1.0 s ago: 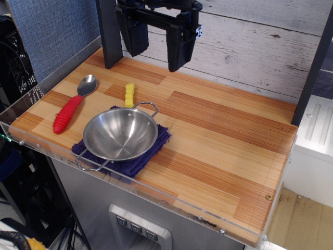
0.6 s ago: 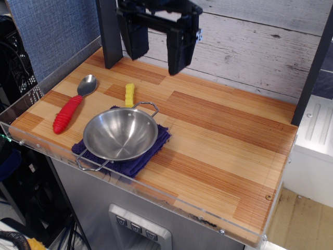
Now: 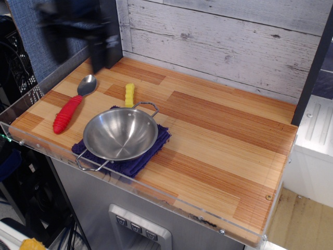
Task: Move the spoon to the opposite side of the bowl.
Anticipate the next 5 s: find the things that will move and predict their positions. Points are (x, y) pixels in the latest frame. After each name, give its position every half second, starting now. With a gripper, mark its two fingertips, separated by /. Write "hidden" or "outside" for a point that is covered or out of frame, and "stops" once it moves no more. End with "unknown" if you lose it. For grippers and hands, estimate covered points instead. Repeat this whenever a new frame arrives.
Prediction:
red-handled spoon: (74, 104) (74, 104) (74, 104) (75, 102) (77, 107) (81, 102) (95, 55) (185, 96) (270, 141) (238, 140) (213, 143)
black robot gripper: (61, 63)/(97, 72) (50, 83)/(83, 93) (68, 105)/(97, 115) (68, 101)/(93, 110) (74, 108)/(87, 113) (76, 103)/(90, 108) (87, 56)/(107, 61) (177, 95)/(197, 101) (258, 144)/(280, 149) (230, 143)/(247, 150) (206, 144)/(222, 151)

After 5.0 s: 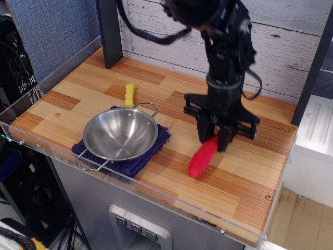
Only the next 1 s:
red-handled spoon: (213, 143) (221, 151) (223, 153)
black robot gripper: (206, 144)/(222, 151) (210, 152)/(231, 161) (191, 109)/(232, 120)

